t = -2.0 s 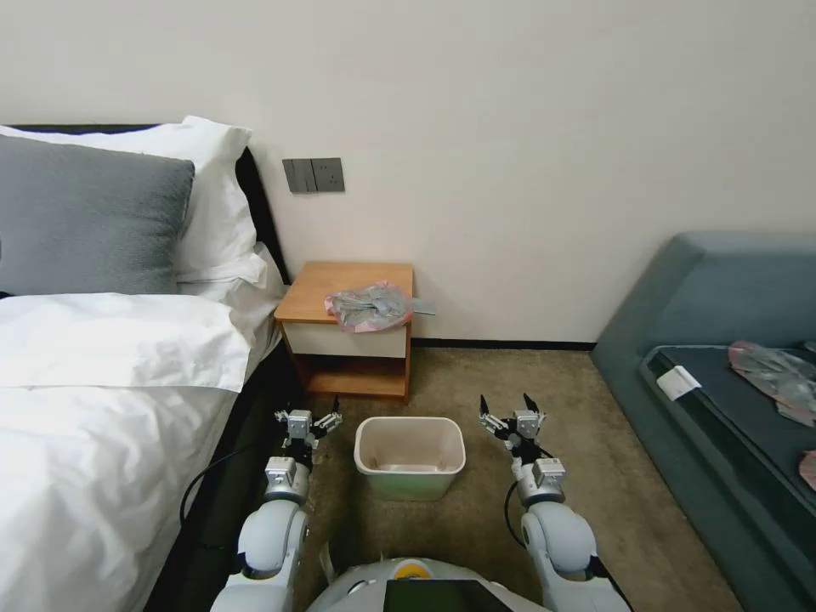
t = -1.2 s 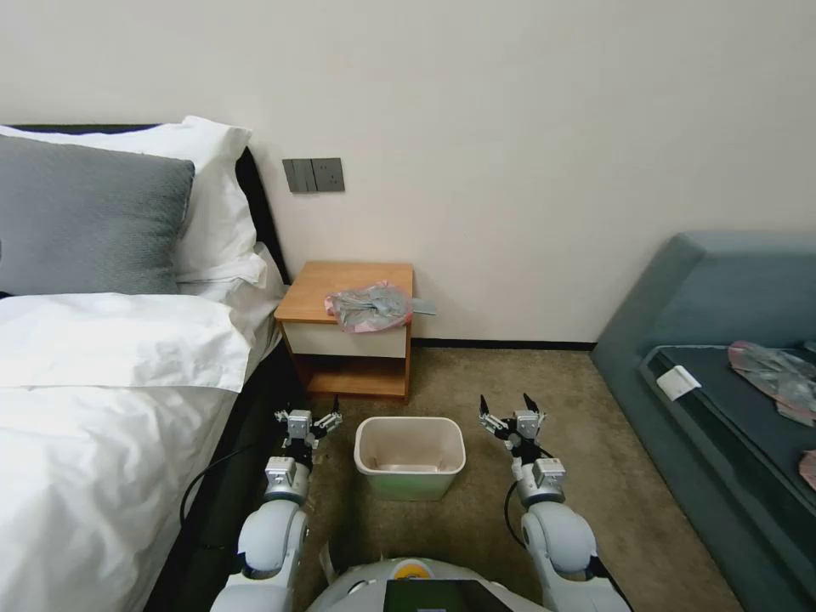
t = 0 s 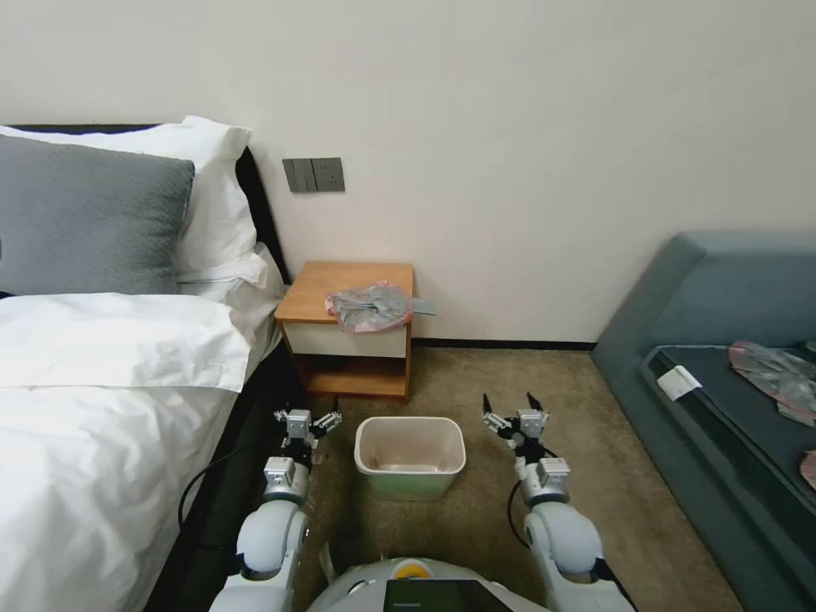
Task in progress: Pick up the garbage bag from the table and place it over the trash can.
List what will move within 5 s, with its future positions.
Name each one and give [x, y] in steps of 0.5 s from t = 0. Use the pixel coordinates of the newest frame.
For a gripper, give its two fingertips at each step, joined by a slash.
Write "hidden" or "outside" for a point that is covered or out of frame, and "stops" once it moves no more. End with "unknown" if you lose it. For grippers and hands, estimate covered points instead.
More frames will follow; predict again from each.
gray garbage bag with pink rim: [372, 307] [372, 307] [372, 307] [372, 307] [372, 307] [372, 307] [372, 307] [372, 307] [372, 309] [372, 317] [371, 350]
robot's left gripper: [295, 392]/[337, 394] [277, 375]/[326, 376] [264, 371]/[320, 371] [260, 378]/[315, 378] stops
robot's right gripper: [526, 394]/[483, 395] [600, 373]/[541, 369] [607, 389]/[549, 380] [568, 375]/[529, 358] [518, 346]/[501, 323] [478, 326]/[470, 300] [443, 319]/[437, 293] [429, 315]/[426, 290] [424, 309]/[423, 299] [427, 306]/[427, 306] [425, 330]/[425, 330]

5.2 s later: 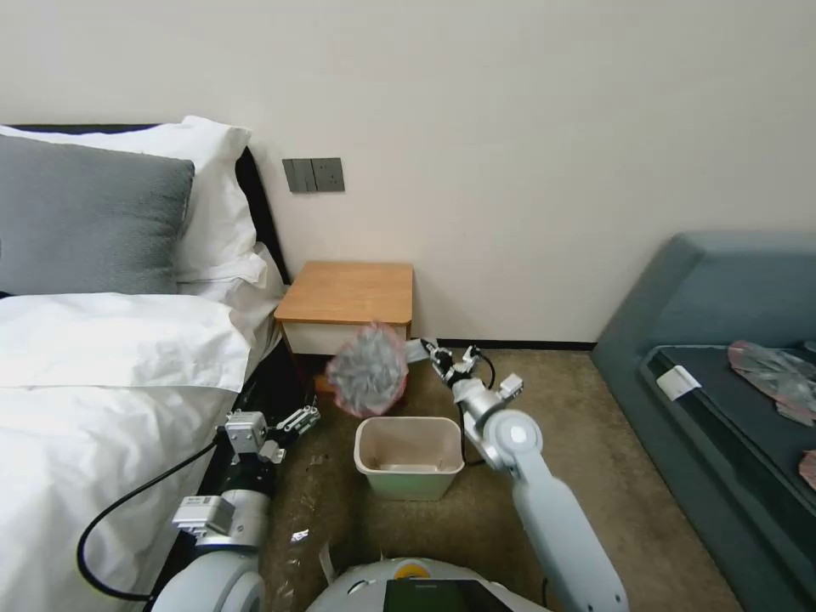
gray garbage bag with pink rim: [370, 370] [370, 399] [370, 428] [370, 434] stops
robot's left gripper: [258, 383]/[313, 380] [258, 379]/[313, 376] [256, 375]/[311, 371] [255, 370]/[311, 367] [259, 371]/[315, 367] [277, 381]/[325, 380] [304, 405]/[338, 406] [317, 426]/[348, 425] [327, 436]/[350, 435] [336, 441]/[358, 441] [344, 442]/[366, 442]
robot's right gripper: [422, 340]/[422, 340] [417, 385]/[417, 385] [427, 404]/[423, 401] [446, 419]/[427, 403] [459, 420]/[435, 399] [467, 415]/[443, 393] [477, 415]/[453, 392] [480, 417]/[456, 394] [478, 420]/[454, 397] [475, 423]/[450, 400] [474, 425]/[449, 402]

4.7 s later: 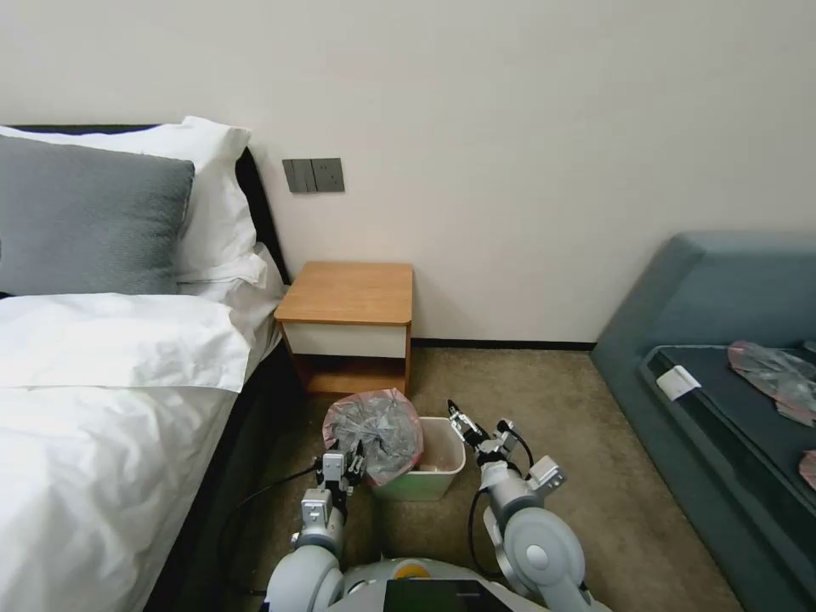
gray garbage bag with pink rim: [374, 436] [374, 435] [375, 435] [379, 435] [385, 435] [389, 436] [380, 421] [379, 411] stops
light green trash can: [409, 456] [409, 456] [409, 456] [409, 456] [409, 456] [414, 458] [404, 433] stops
robot's left gripper: [339, 441]/[361, 441] [345, 441]/[367, 441] [350, 437]/[368, 437] [354, 436]/[371, 435] [358, 441]/[375, 441] [363, 441]/[370, 440] [356, 421]/[358, 421] [353, 407]/[355, 407] stops
robot's right gripper: [475, 425]/[450, 401] [472, 426]/[446, 403] [473, 429]/[447, 406] [475, 435]/[450, 411] [481, 437]/[456, 413] [485, 435]/[459, 411] [481, 400]/[456, 377] [440, 384]/[412, 378] [430, 389]/[400, 392] [428, 382]/[397, 386] [420, 379]/[395, 382]

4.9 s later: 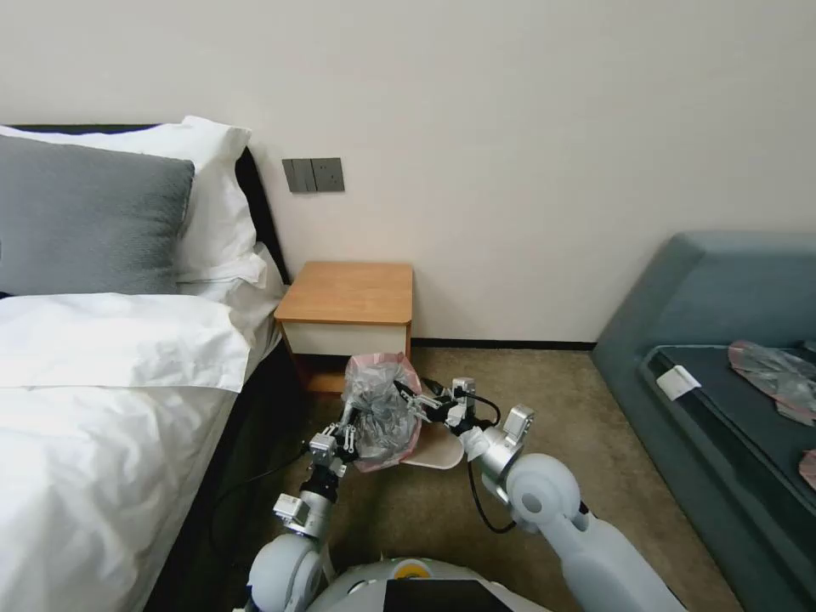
gray garbage bag with pink rim: [383, 409] [382, 408] [381, 408] [384, 401] [391, 398] [393, 399] [389, 394] [385, 388] stops
light green trash can: [403, 428] [402, 428] [402, 427] [402, 426] [399, 418] [393, 411] [389, 406] stops
robot's left gripper: [355, 401]/[357, 402] [354, 400]/[356, 400] [354, 400]/[356, 401] [353, 403]/[355, 403] [348, 400]/[350, 400] [343, 396]/[345, 396] [339, 394]/[341, 394] stops
robot's right gripper: [422, 379]/[396, 383] [409, 378]/[395, 381] [401, 378]/[401, 378] [414, 362]/[414, 362] [443, 359]/[443, 359] [454, 365]/[453, 365] [463, 367]/[447, 366] [474, 383]/[443, 377] [437, 404]/[412, 387] [434, 398]/[409, 381] [428, 394]/[411, 383]

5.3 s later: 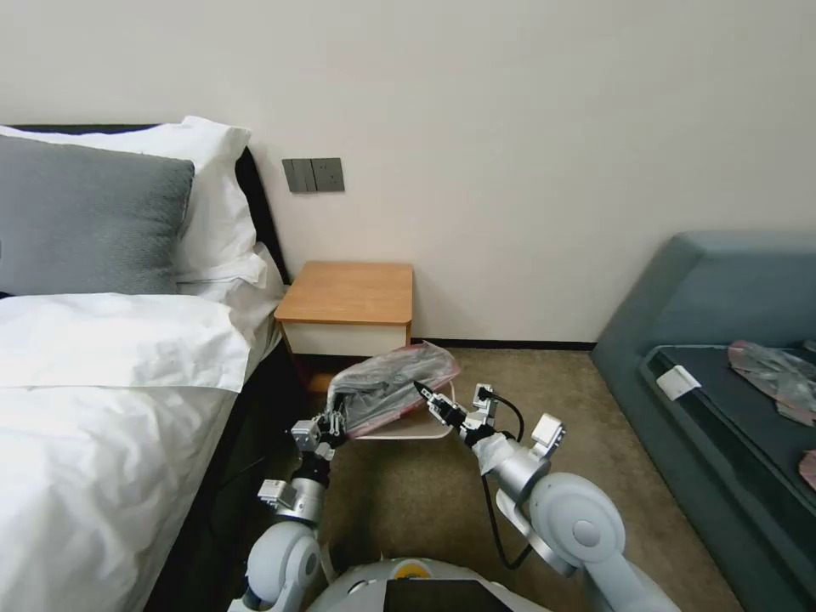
robot's left gripper: [339, 390]/[341, 390] [338, 390]/[341, 390] [336, 387]/[338, 387] [333, 384]/[335, 384] [331, 383]/[333, 383] [328, 381]/[329, 381] [326, 380]/[328, 380] [330, 383]/[332, 383] stops
robot's right gripper: [425, 389]/[417, 384] [420, 390]/[420, 390] [423, 406]/[422, 406] [418, 428]/[417, 428] [424, 429]/[424, 429] [434, 423]/[432, 423] [466, 423]/[442, 425] [486, 348]/[444, 369] [457, 360]/[418, 388] [447, 368]/[421, 384] [436, 373]/[432, 376]

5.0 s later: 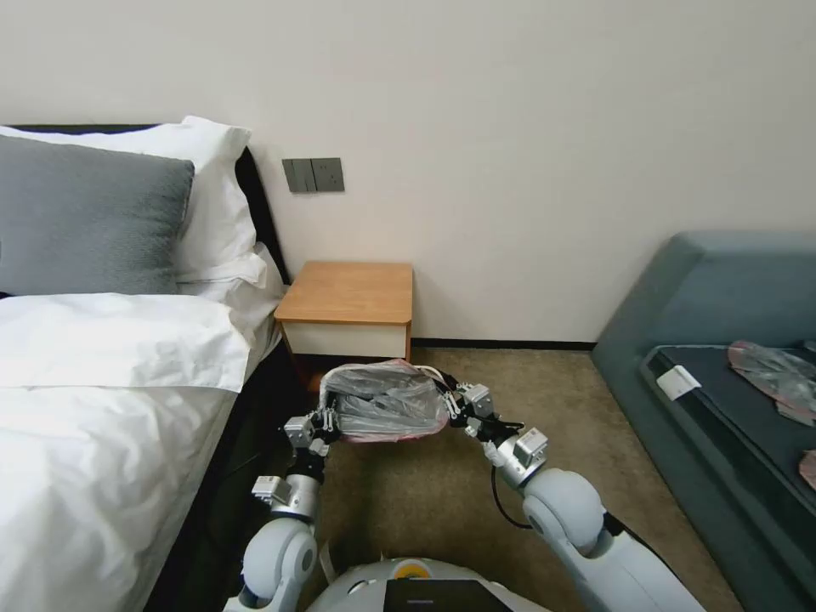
robot's right gripper: [436, 373]/[432, 376] [443, 368]/[430, 376] [450, 359]/[418, 384] [442, 368]/[416, 390] [436, 372]/[418, 388] [431, 376]/[428, 378] [435, 366]/[435, 366] [453, 361]/[453, 361] [447, 371]/[447, 371] [452, 368]/[452, 368] [446, 379]/[446, 379]

